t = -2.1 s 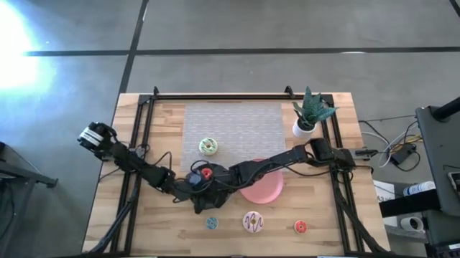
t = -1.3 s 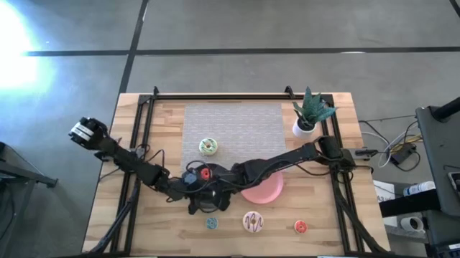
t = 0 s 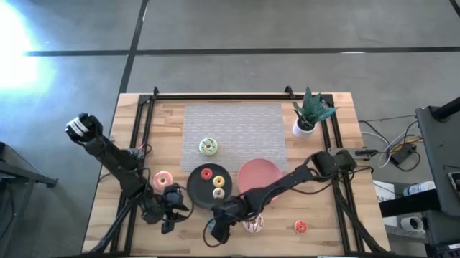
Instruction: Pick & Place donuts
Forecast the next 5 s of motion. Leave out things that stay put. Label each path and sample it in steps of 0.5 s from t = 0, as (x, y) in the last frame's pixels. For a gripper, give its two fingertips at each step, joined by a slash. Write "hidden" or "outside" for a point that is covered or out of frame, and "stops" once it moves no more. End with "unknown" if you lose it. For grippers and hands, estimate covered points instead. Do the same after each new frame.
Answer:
robot's left gripper: (188, 213)/(188, 219) (192, 229)/(191, 236) (202, 226)/(202, 232) (215, 215)/(216, 221) (213, 217)/(214, 223) (214, 216)/(215, 222) (215, 213)/(216, 219) (210, 216)/(212, 222) (209, 216)/(210, 222) (204, 206)/(206, 212) (203, 202)/(205, 208)
robot's right gripper: (216, 231)/(220, 222) (220, 237)/(221, 226) (219, 231)/(218, 220) (222, 228)/(223, 217) (219, 230)/(220, 219) (217, 233)/(217, 221) (219, 233)/(219, 223) (221, 228)/(223, 218) (220, 218)/(223, 209) (222, 224)/(225, 215) (220, 218)/(223, 210)

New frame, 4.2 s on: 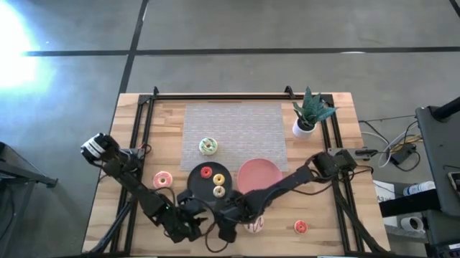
robot's left gripper: (207, 213)/(208, 219) (203, 203)/(205, 209) (203, 201)/(204, 207) (197, 194)/(200, 200) (186, 179)/(188, 184) (185, 178)/(187, 184) (182, 177)/(185, 183) (195, 181)/(196, 182) (200, 183)/(200, 183) (202, 184)/(202, 184) (207, 189)/(207, 189)
robot's right gripper: (222, 224)/(224, 215) (221, 218)/(224, 209) (221, 218)/(223, 210) (217, 215)/(217, 215) (206, 191)/(207, 190) (206, 195)/(208, 186) (209, 194)/(211, 185) (223, 193)/(225, 186) (229, 197)/(232, 191) stops

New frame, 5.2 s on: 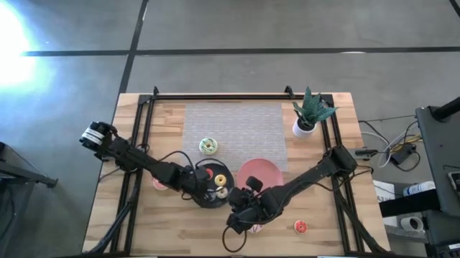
small red sprinkled donut: (300, 227) hidden hidden hidden hidden hidden hidden hidden hidden hidden (199, 184)
robot's left gripper: (208, 189)/(208, 189) (206, 189)/(206, 189) (206, 189)/(206, 189) (206, 195)/(206, 195) (208, 193)/(208, 193) (199, 180)/(199, 180) (183, 161)/(183, 161) (172, 152)/(172, 152) (171, 151)/(171, 151) (170, 150)/(170, 150) (187, 153)/(187, 153)
robot's right gripper: (233, 202)/(235, 198) (273, 225)/(275, 220) (302, 226)/(306, 223) (303, 228)/(310, 222) (301, 233)/(306, 228) (281, 228)/(281, 227) (226, 196)/(226, 196) (202, 191)/(202, 191) (201, 186)/(204, 183) (206, 179)/(211, 173) (231, 159)/(237, 153)

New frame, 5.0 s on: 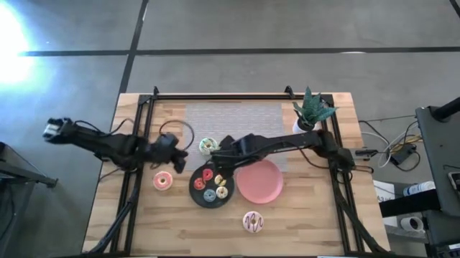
large green donut: (208, 146) (208, 146) (209, 147) (220, 154) (237, 166) (247, 174) stops
robot's left gripper: (187, 153)/(187, 153) (193, 138)/(197, 140) (203, 140)/(208, 144) (207, 144)/(208, 145) (230, 148)/(230, 148) (253, 168)/(253, 168) (245, 167)/(247, 172) (230, 154)/(231, 160) (209, 157)/(211, 162) (205, 162)/(206, 167) (204, 165)/(206, 170)
robot's right gripper: (231, 159)/(237, 153) (250, 160)/(257, 156) (254, 162)/(261, 158) (256, 162)/(263, 158) (269, 155)/(274, 153) (281, 157)/(286, 156) (281, 160)/(286, 158) (270, 193)/(274, 190) (255, 224)/(260, 221) (254, 223)/(263, 218) (256, 222)/(263, 218)

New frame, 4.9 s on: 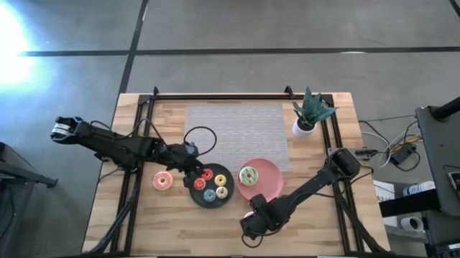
large white donut with purple drizzle: (253, 221) (256, 212) (263, 193) (270, 174) stops
robot's left gripper: (204, 166)/(206, 171) (203, 164)/(205, 169) (193, 164)/(195, 169) (171, 175)/(174, 180) (159, 176)/(163, 180) (161, 180)/(165, 185) (162, 183)/(165, 188) (168, 176)/(172, 183) (166, 181)/(171, 189) (163, 182)/(168, 189) (166, 185)/(166, 185)
robot's right gripper: (254, 222)/(263, 218) (259, 208)/(259, 207) (271, 176)/(273, 175) (267, 170)/(276, 165) (261, 165)/(270, 159) (258, 165)/(269, 158) (259, 165)/(269, 159) (259, 165)/(269, 159) (259, 165)/(269, 159) (259, 165)/(269, 160) (255, 164)/(264, 159)

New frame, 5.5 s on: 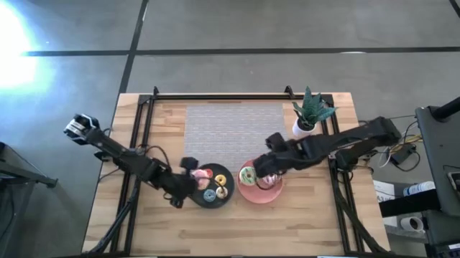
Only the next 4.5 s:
large pink donut: (200, 179) (230, 189) (263, 190) hidden hidden hidden (261, 183) stops
robot's left gripper: (198, 183)/(198, 184) (228, 196)/(228, 196) (262, 196)/(262, 196) (260, 190)/(260, 192) stops
robot's right gripper: (258, 160)/(267, 155) (287, 170)/(297, 167) (299, 171)/(308, 166) (302, 170)/(310, 164) (301, 169)/(310, 162) (301, 169)/(310, 163) (297, 180)/(304, 175) (279, 186)/(281, 185) (269, 190)/(272, 189) (264, 193)/(266, 193)

